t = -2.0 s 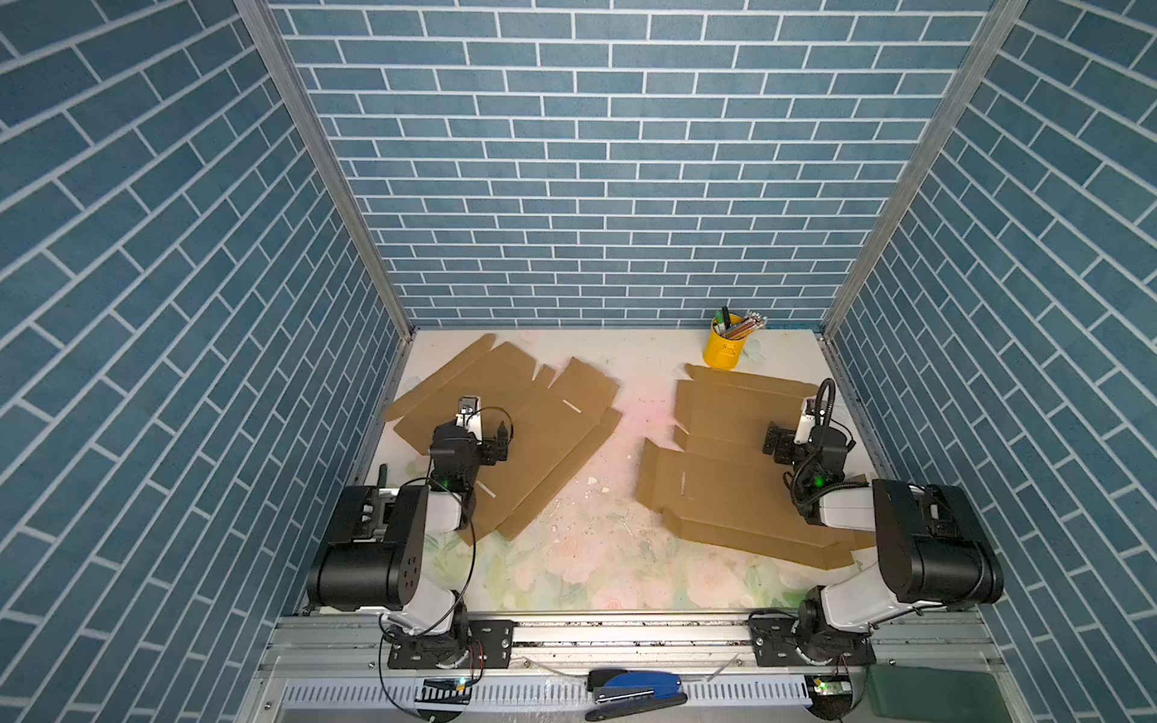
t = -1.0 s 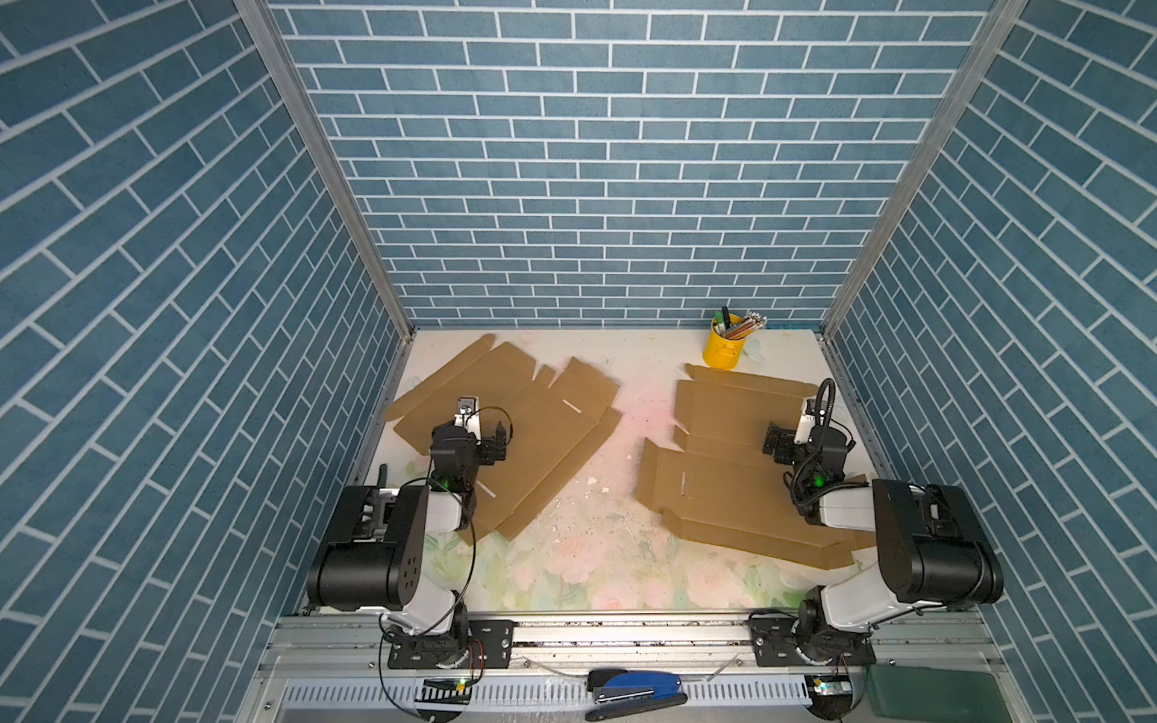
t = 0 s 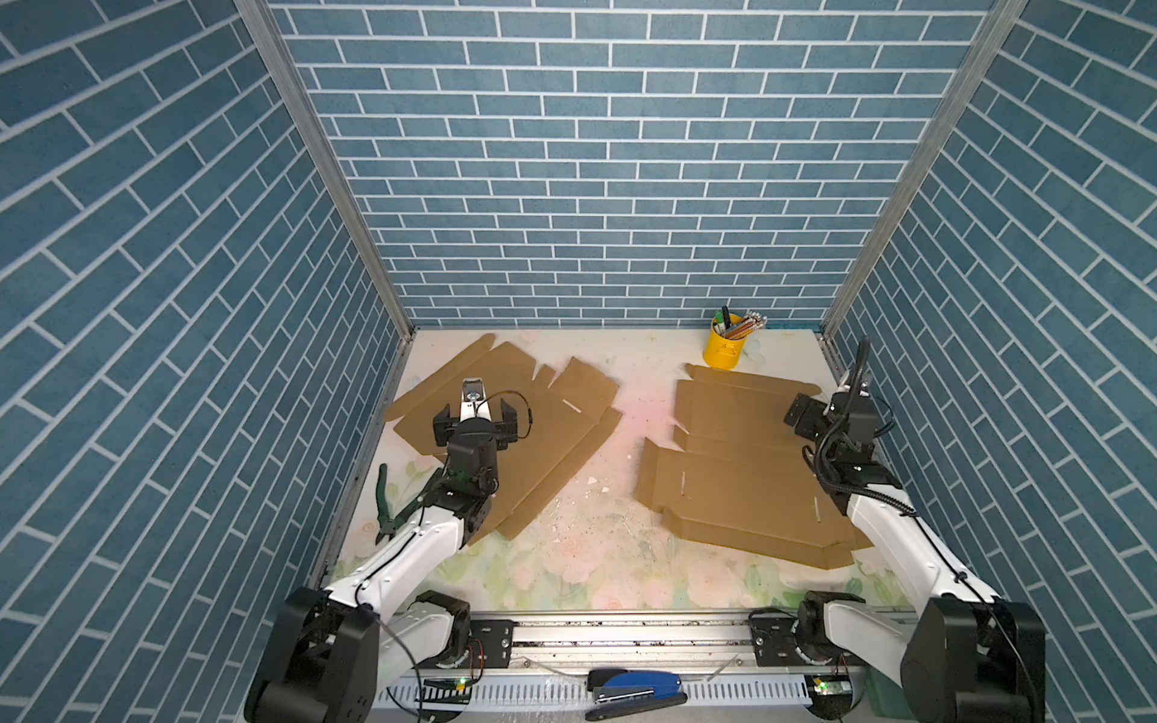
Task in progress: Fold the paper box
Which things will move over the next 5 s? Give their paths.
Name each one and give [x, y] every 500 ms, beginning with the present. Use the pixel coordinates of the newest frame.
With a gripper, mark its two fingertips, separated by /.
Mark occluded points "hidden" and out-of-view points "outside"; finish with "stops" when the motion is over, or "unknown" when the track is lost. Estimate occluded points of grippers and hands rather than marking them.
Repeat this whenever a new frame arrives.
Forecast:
brown cardboard box blank: [750, 470] [750, 470] [750, 470] [751, 470] [753, 470] [742, 471] [679, 445] [588, 401] [595, 401] [598, 403] [598, 418]
robot's left gripper: [450, 406]/[499, 402] [456, 421]/[503, 408] [566, 453]/[606, 459] [625, 470]/[657, 474] [647, 478]/[661, 478] [653, 480]/[653, 480] [588, 476]/[588, 476] [549, 461]/[549, 461] [569, 463]/[570, 463] [576, 465]/[576, 465] [547, 450]/[567, 441]
robot's right gripper: [801, 398]/[848, 417] [750, 434]/[779, 453] [711, 462]/[739, 475] [711, 466]/[740, 479] [714, 473]/[742, 486] [720, 466]/[749, 480] [704, 445]/[731, 458] [691, 438]/[718, 456] [664, 440]/[677, 466] [659, 453]/[663, 467] [673, 448]/[673, 448]

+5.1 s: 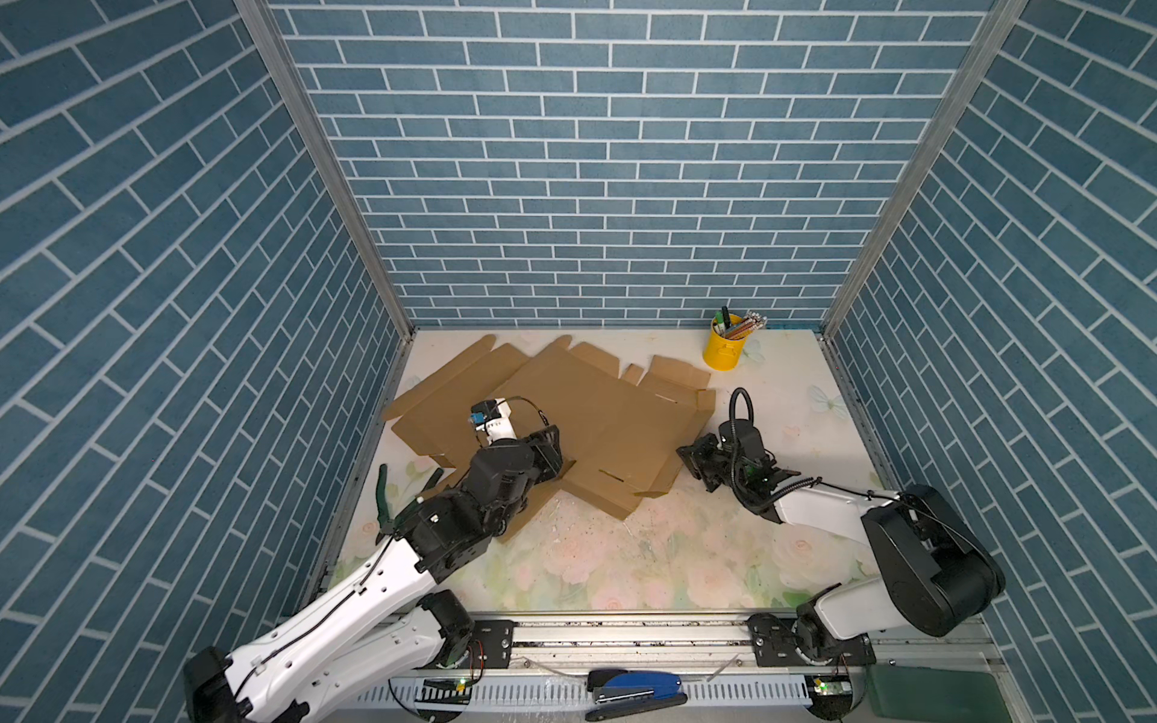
brown cardboard box blank: [598, 421] [614, 444] [629, 466] [644, 485] [653, 485] [663, 486] [663, 485] [659, 487] [659, 487] [670, 480] [674, 477]
robot's left gripper: [535, 438]/[556, 429] [571, 444]/[593, 442] [592, 492]/[606, 492] [603, 500]/[616, 500] [585, 422]/[610, 423] [602, 404]/[627, 403] [623, 369]/[644, 364] [646, 377]/[661, 374] [627, 383]/[640, 379] [558, 364]/[572, 358] [585, 385]/[600, 382]
robot's right gripper: [678, 451]/[678, 452] [712, 462]/[713, 463] [717, 470]/[730, 471] [734, 467]/[735, 468] [746, 441]/[746, 441] [723, 416]/[724, 416] [712, 415]/[712, 414] [707, 408]/[707, 408] stops

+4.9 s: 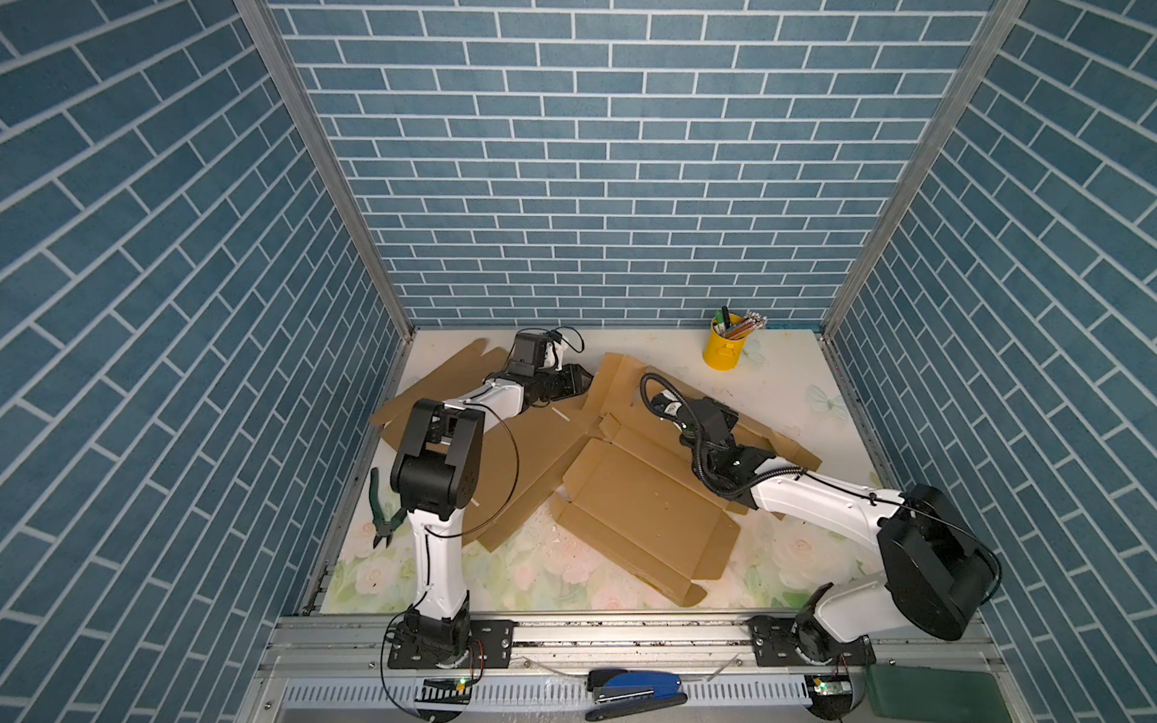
brown cardboard box blank: [673, 477] [678, 481] [680, 503] [680, 495] stops
robot's left gripper: [578, 383]/[593, 379] [595, 404]/[610, 403] [588, 427]/[604, 426] [584, 411]/[601, 411] [576, 406]/[594, 406] [560, 406]/[580, 412] [579, 399]/[595, 413] [593, 401]/[608, 417] [565, 410]/[585, 415] [589, 466]/[598, 466] [585, 477]/[590, 476]
robot's right gripper: [708, 403]/[709, 402] [704, 403]/[705, 403] [696, 428]/[696, 427] [696, 420]/[696, 420] stops

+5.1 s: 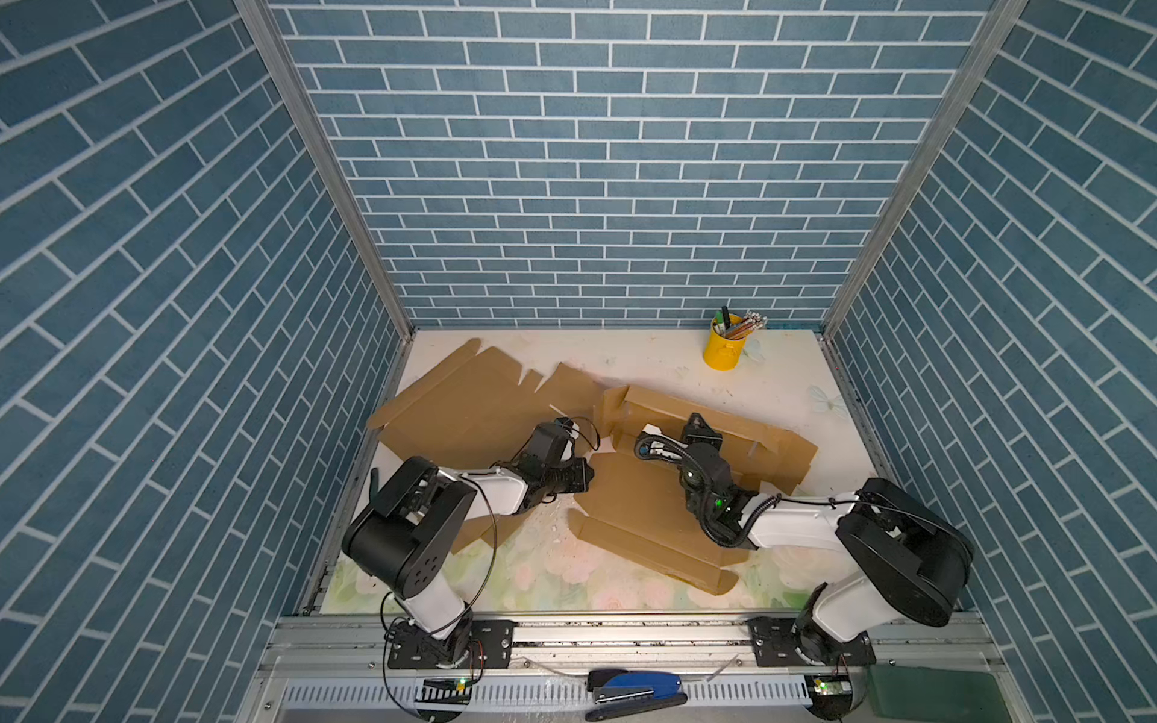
robot's left gripper: [587, 474]/[593, 474] [574, 449]/[584, 449] [580, 417]/[596, 419] [601, 423]/[618, 432] [610, 413]/[627, 424] [618, 412]/[627, 418] [621, 413]/[622, 414] [612, 416]/[614, 416] [605, 428]/[606, 428] stops
robot's right gripper: [695, 417]/[695, 416] [696, 416]/[696, 416] [696, 416]/[696, 416] [695, 416]/[696, 416] [695, 416]/[695, 416] [695, 416]/[695, 416] [694, 416]/[694, 415] [694, 437]/[709, 419] [725, 400]/[745, 402] [716, 417]/[732, 422] [740, 411]/[767, 421]

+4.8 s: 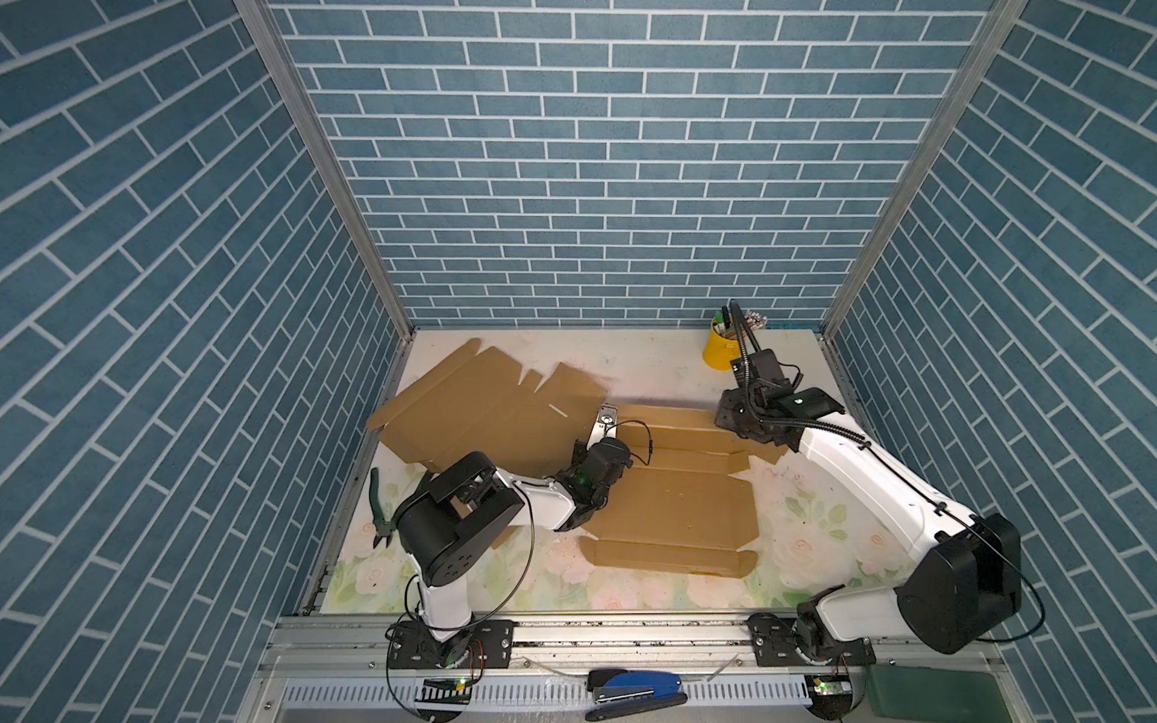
robot's right gripper: [722, 411]/[740, 417] [729, 418]/[757, 429] [722, 419]/[740, 426] [751, 409]/[770, 420] [758, 470]/[758, 470] [742, 454]/[742, 454] [725, 448]/[725, 448] [768, 440]/[777, 445] [774, 438]/[794, 442] [762, 445]/[780, 446] [756, 441]/[757, 441]

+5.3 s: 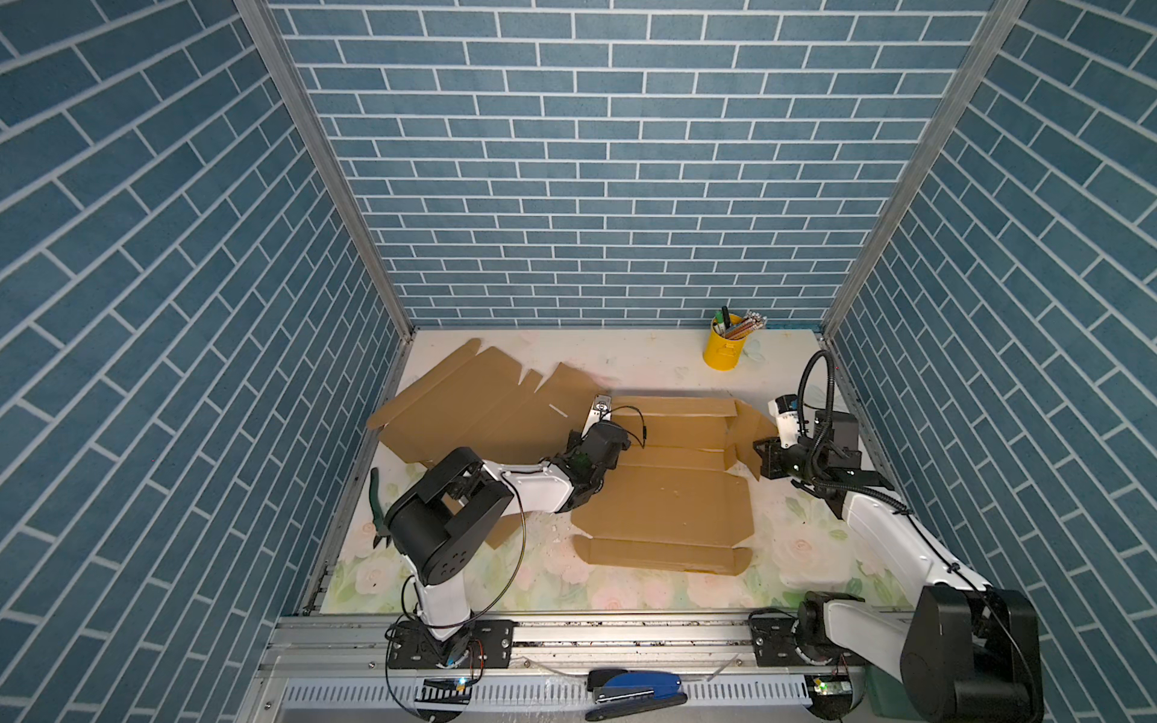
robot's right gripper: [754, 445]/[755, 445] [741, 452]/[742, 452] [730, 454]/[742, 454] [763, 417]/[779, 420] [744, 448]/[762, 447] [723, 444]/[740, 440] [727, 436]/[741, 434] [728, 426]/[739, 425] [737, 429]/[738, 429] [734, 434]/[747, 435] [729, 439]/[760, 439]

